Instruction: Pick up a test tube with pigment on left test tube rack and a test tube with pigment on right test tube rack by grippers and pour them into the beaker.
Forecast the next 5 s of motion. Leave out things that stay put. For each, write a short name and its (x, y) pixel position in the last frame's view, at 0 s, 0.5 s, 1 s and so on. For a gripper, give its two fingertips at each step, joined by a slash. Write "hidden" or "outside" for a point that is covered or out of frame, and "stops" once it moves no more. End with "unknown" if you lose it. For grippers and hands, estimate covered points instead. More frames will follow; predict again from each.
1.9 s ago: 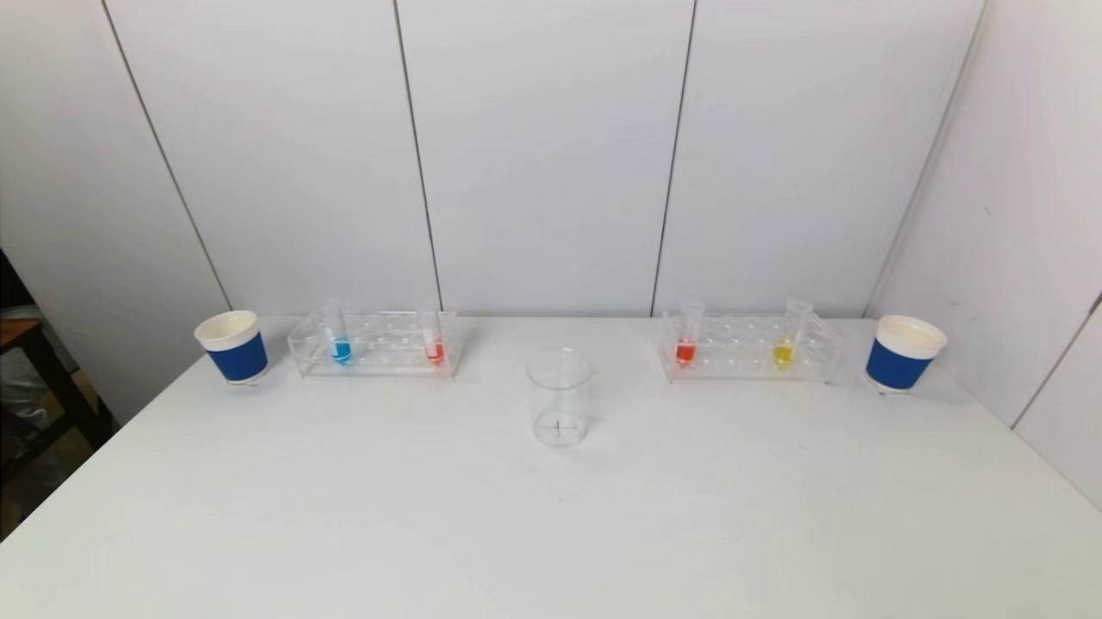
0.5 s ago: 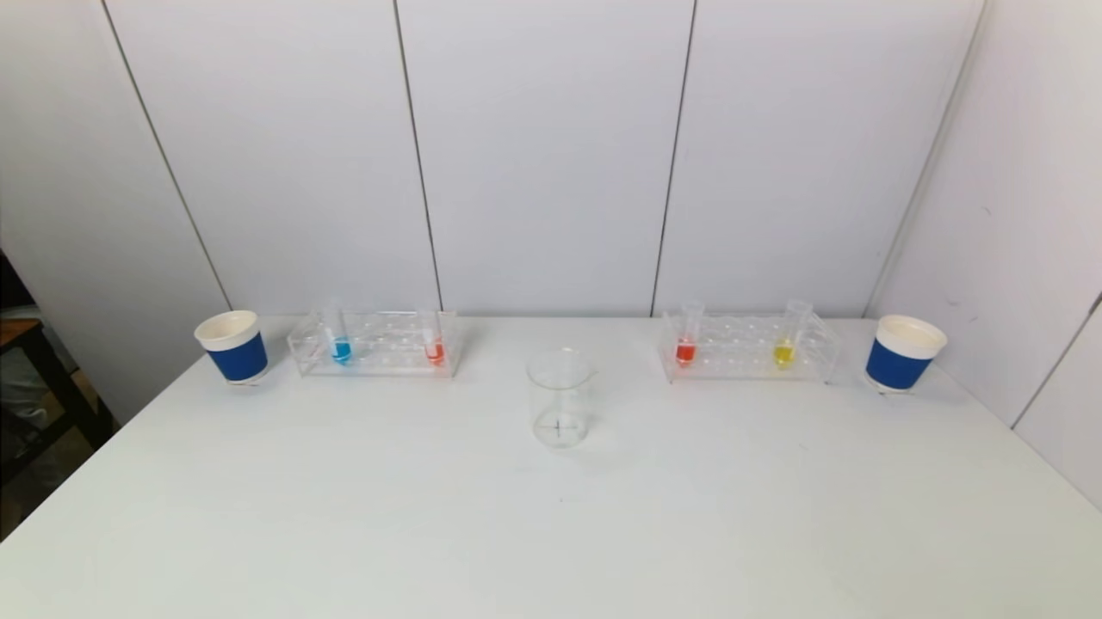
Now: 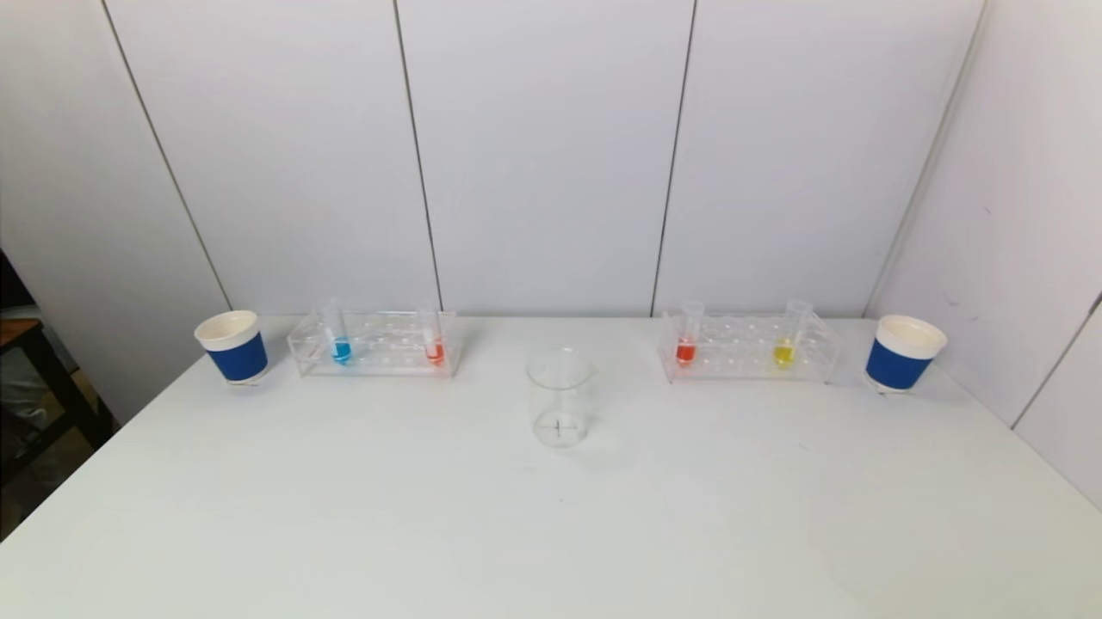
robot's right gripper: outside outside outside outside outside (1013, 237)/(1092, 200) (828, 228)/(903, 206) (753, 271)/(821, 252) (698, 299)/(767, 280) (681, 321)/(748, 306) (676, 324)/(741, 311)

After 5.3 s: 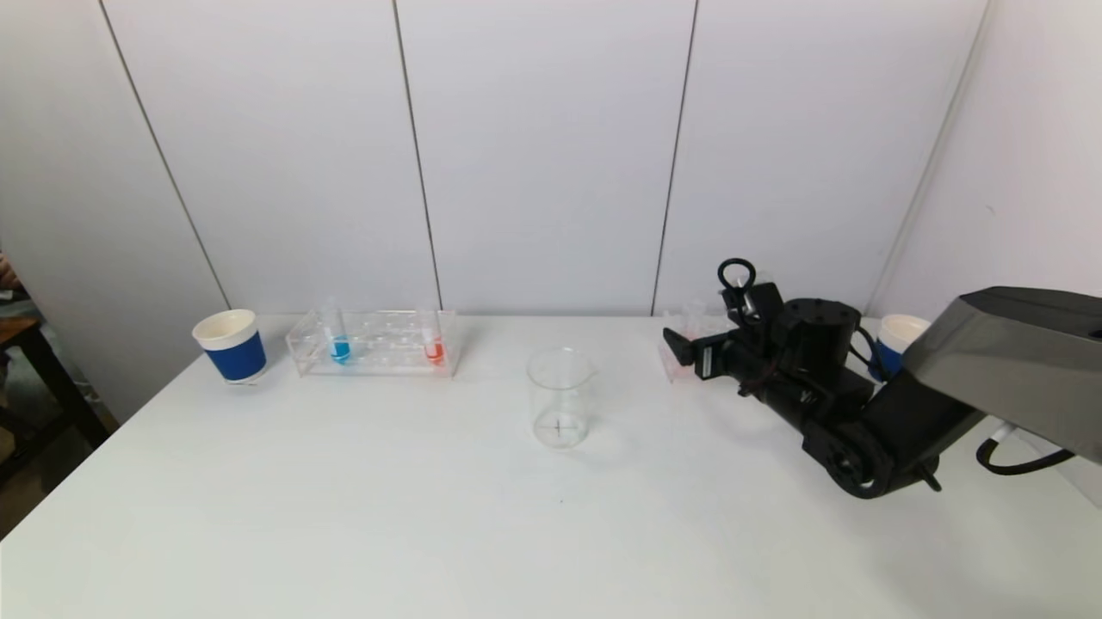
test tube with red liquid: (689, 335) (689, 335) (689, 335) (689, 335) (689, 335) (690, 335) (691, 335) (691, 334) (693, 323) (698, 305) (704, 286)
robot's right gripper: (674, 324)/(737, 312) (677, 320)/(739, 314) (679, 309)/(742, 308) (675, 310)/(738, 309) (679, 311)/(734, 310) (697, 312)/(713, 311) (698, 312)/(713, 312) (697, 310)/(713, 310) (698, 304)/(714, 303) (704, 284)/(720, 283) (708, 263)/(725, 263)

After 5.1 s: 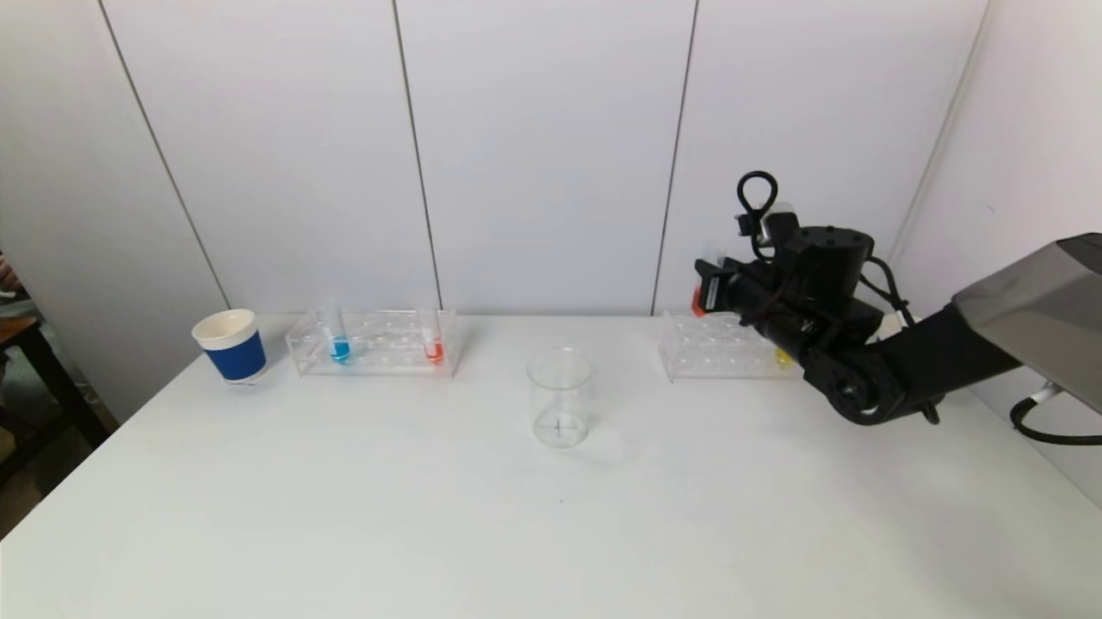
test tube with red liquid: (706, 280) (710, 262) (711, 245) (698, 239) (685, 232) (679, 235) (668, 239) (655, 244) (646, 248) (636, 252) (627, 259)
robot's right gripper: (709, 258)/(725, 257) (712, 232)/(729, 231) (710, 213)/(728, 210) (702, 198)/(721, 193) (681, 201)/(700, 193) (670, 211)/(686, 198) (663, 218)/(678, 203) (646, 221)/(661, 205) (634, 242)/(647, 226) (625, 243)/(638, 226) (613, 254)/(625, 236)

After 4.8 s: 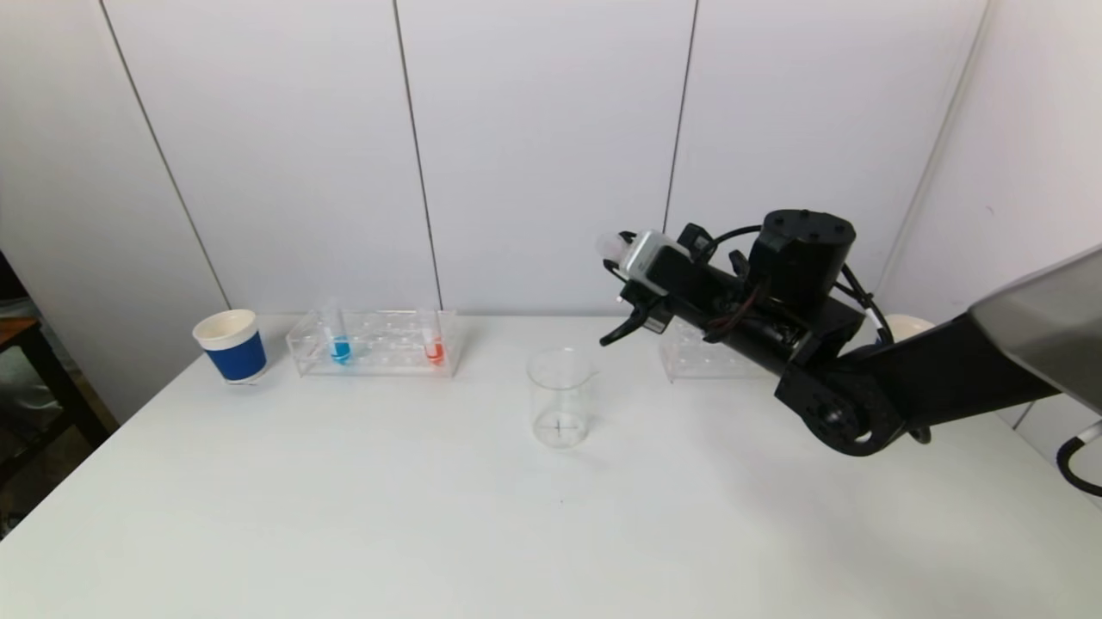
test tube with red liquid: (628, 256) (624, 263) (618, 269) (612, 275) (608, 284) (606, 289) (604, 291) (602, 297) (601, 302) (600, 308) (603, 319)
robot's right gripper: (617, 249)/(629, 232) (610, 257)/(622, 239) (605, 264)/(616, 246) (600, 271)/(611, 254) (597, 284)/(606, 266) (593, 290)/(601, 272) (594, 292)/(601, 274) (596, 295)/(602, 277) (596, 298)/(601, 280) (587, 313)/(591, 296) (589, 337)/(592, 319)

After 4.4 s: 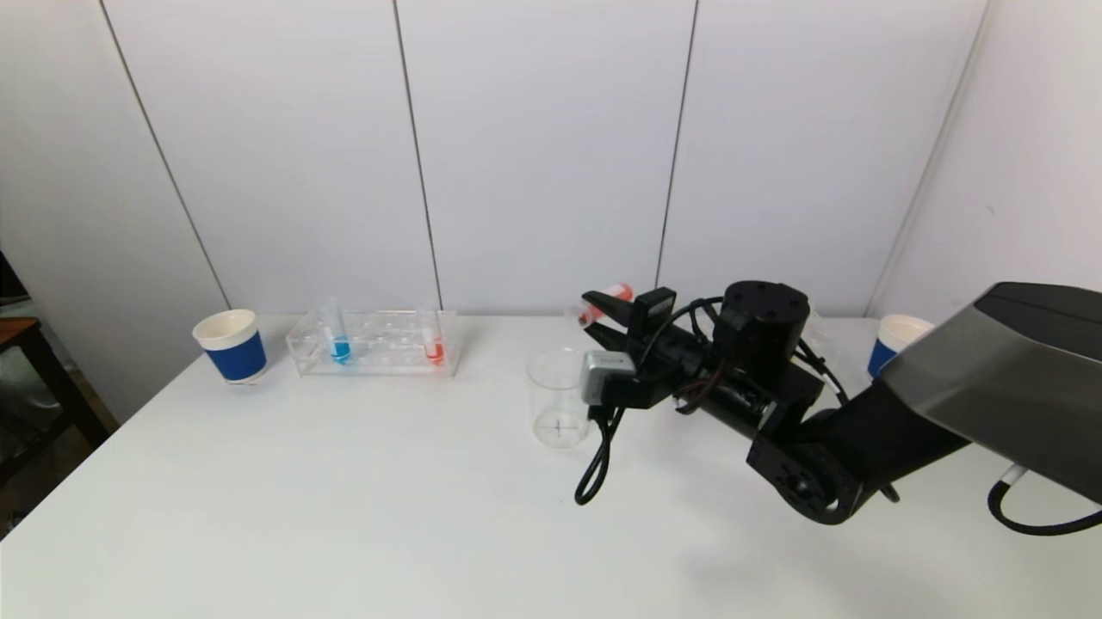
test tube with red liquid: (599, 306) (602, 317) (606, 327) (604, 328) (603, 327) (601, 326) (603, 319) (605, 311) (605, 306) (600, 307) (594, 308)
robot's right gripper: (589, 309)/(593, 291) (588, 334)/(591, 317) (597, 335)/(600, 317) (595, 328)/(596, 311) (596, 332)/(596, 316) (596, 333)/(595, 317) (598, 331)/(596, 315) (597, 325)/(594, 310) (598, 318)/(594, 304) (593, 318)/(589, 304) (589, 318)/(586, 303)

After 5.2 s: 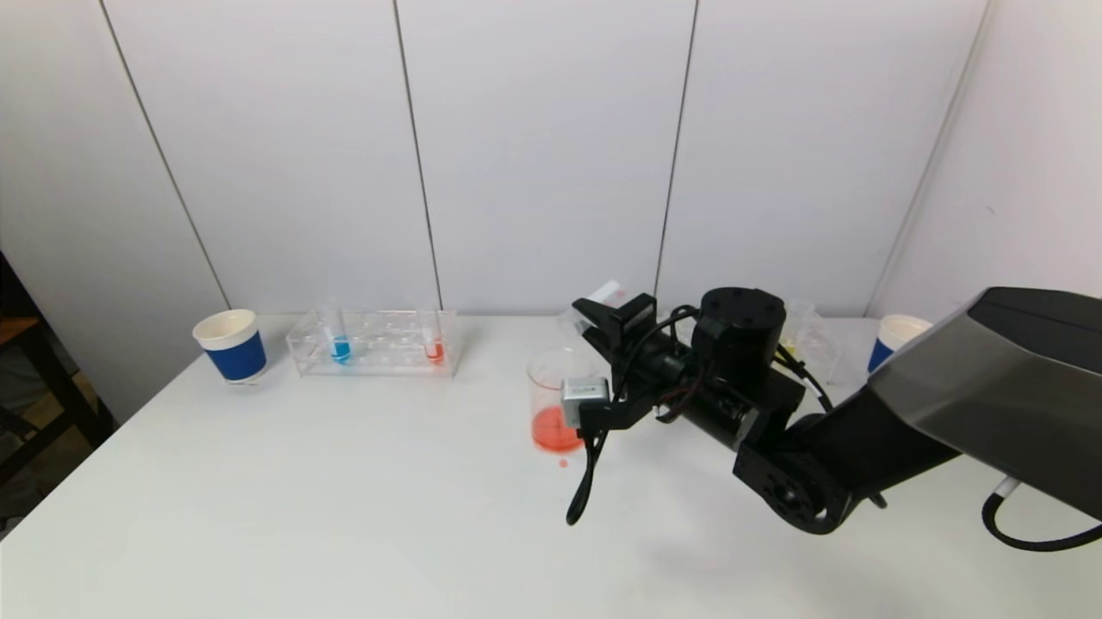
test tube with red liquid: (592, 308) (588, 305) (610, 283) (645, 251) (680, 218) (762, 199) (861, 184) (961, 169) (1000, 194) (979, 237) (959, 277)
robot's right gripper: (583, 317)/(582, 301) (572, 312)/(576, 294) (580, 282)/(592, 264) (609, 241)/(626, 228) (665, 192)/(686, 183) (736, 161)/(759, 156) (876, 124)/(902, 123) (978, 134)/(1006, 136) (1016, 164)/(1042, 167) (994, 204)/(1018, 208) (972, 251)/(995, 255)

